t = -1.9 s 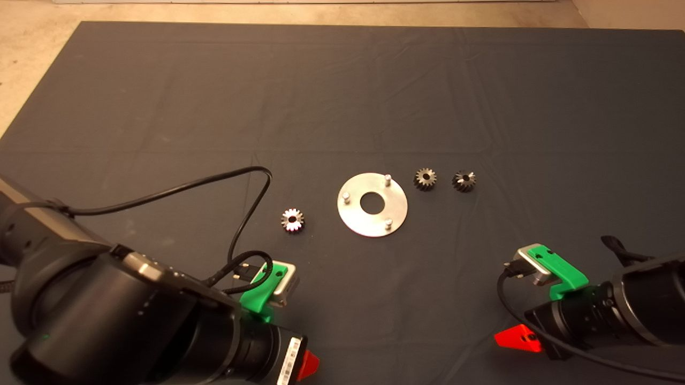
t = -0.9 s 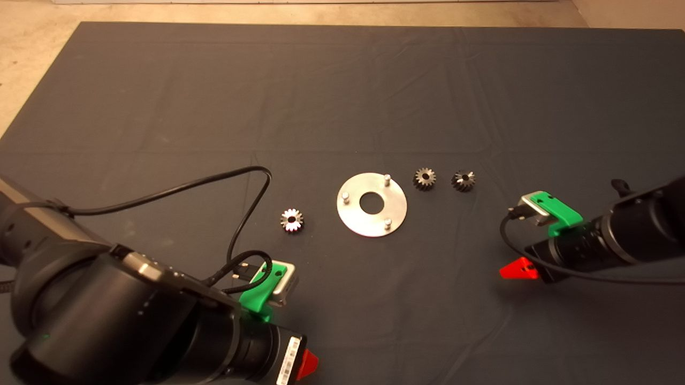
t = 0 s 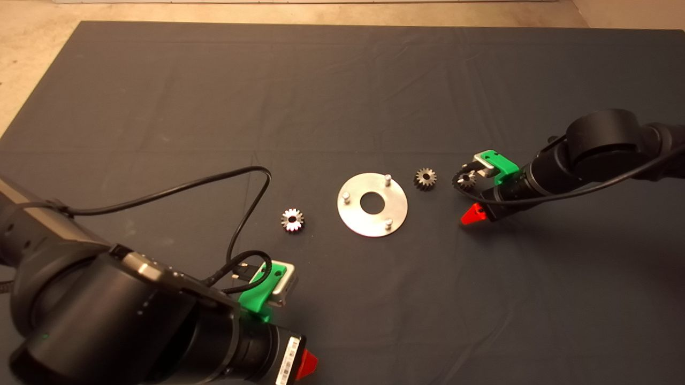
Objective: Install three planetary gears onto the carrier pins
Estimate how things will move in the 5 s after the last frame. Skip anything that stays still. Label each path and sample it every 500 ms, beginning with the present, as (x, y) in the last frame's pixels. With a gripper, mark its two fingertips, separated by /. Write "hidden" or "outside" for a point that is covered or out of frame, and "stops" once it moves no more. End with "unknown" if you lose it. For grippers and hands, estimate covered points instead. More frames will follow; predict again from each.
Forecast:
robot's right gripper: (467, 220)/(496, 208) (457, 200)/(485, 189) (459, 191)/(487, 181) (464, 186)/(491, 176) (451, 184)/(477, 173) (449, 183)/(473, 174) (450, 186)/(472, 177) (455, 185)/(472, 178) stops

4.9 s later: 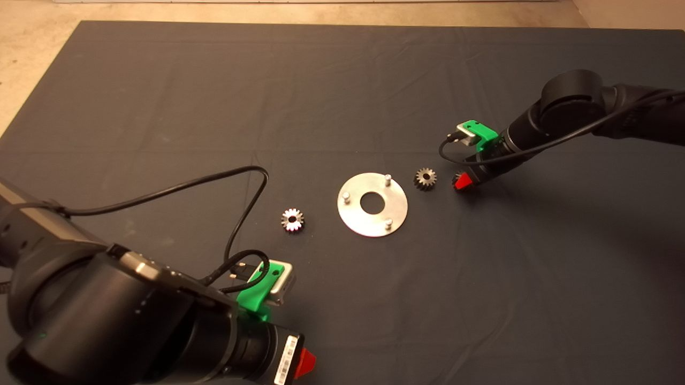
small steel gear: (463, 181) (462, 186) (460, 191) (451, 198) (426, 208) (410, 216) (406, 221) (402, 225) (397, 222) (392, 223) (388, 223)
robot's right gripper: (460, 186)/(472, 181) (465, 200)/(475, 194) (476, 195)/(486, 187) (449, 208)/(457, 198) (419, 223)/(426, 211) (400, 231)/(406, 217) (406, 229)/(412, 215) (408, 233)/(414, 220) (401, 230)/(408, 218) (389, 231)/(396, 219) (389, 230)/(396, 217)

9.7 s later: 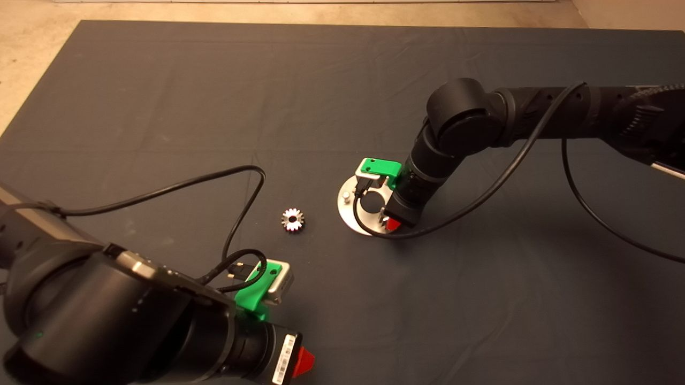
robot's right gripper: (392, 221)/(398, 209) (392, 221)/(399, 208) (393, 222)/(401, 206) (393, 223)/(403, 204) (393, 226)/(405, 201) (401, 223)/(415, 197) (411, 210)/(426, 188) (412, 200)/(428, 179) (409, 199)/(428, 175) (410, 200)/(429, 174) (403, 198)/(423, 172)

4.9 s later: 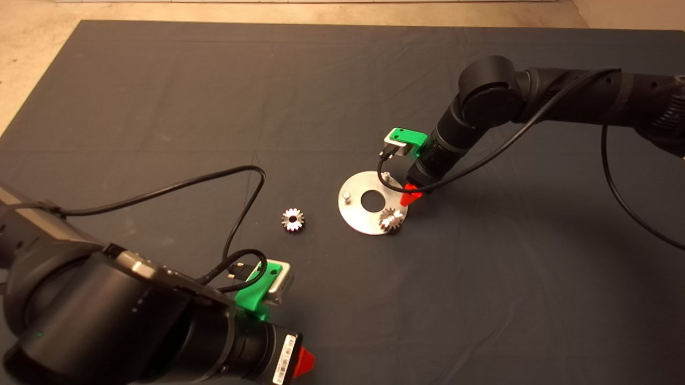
robot's right gripper: (404, 200)/(423, 174) (412, 180)/(432, 154) (428, 170)/(448, 146) (427, 169)/(448, 146) (426, 180)/(445, 158) (428, 177)/(444, 159) (429, 176)/(443, 161) (431, 174)/(441, 163) (431, 176)/(440, 167) stops

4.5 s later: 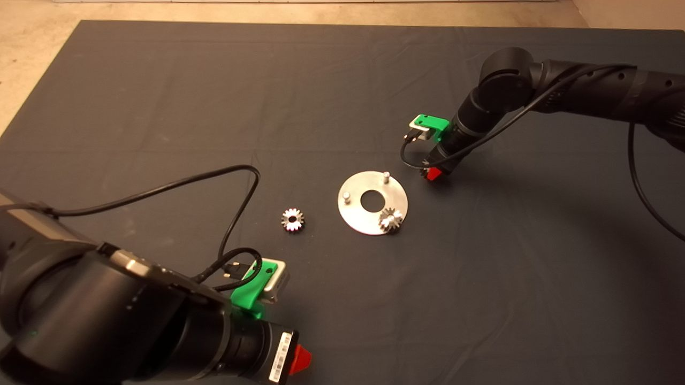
small steel gear: (430, 171) (427, 167) (424, 162) (419, 160) (405, 169) (396, 171) (395, 179) (389, 174) (387, 171) (388, 170) (385, 177)
robot's right gripper: (432, 176)/(439, 167) (431, 178)/(438, 170) (426, 171)/(433, 163) (422, 171)/(427, 162) (408, 176)/(413, 167) (400, 178)/(405, 168) (399, 184)/(404, 175) (392, 178)/(397, 169) (391, 178)/(397, 169) (392, 178)/(397, 169) (388, 183)/(393, 174)

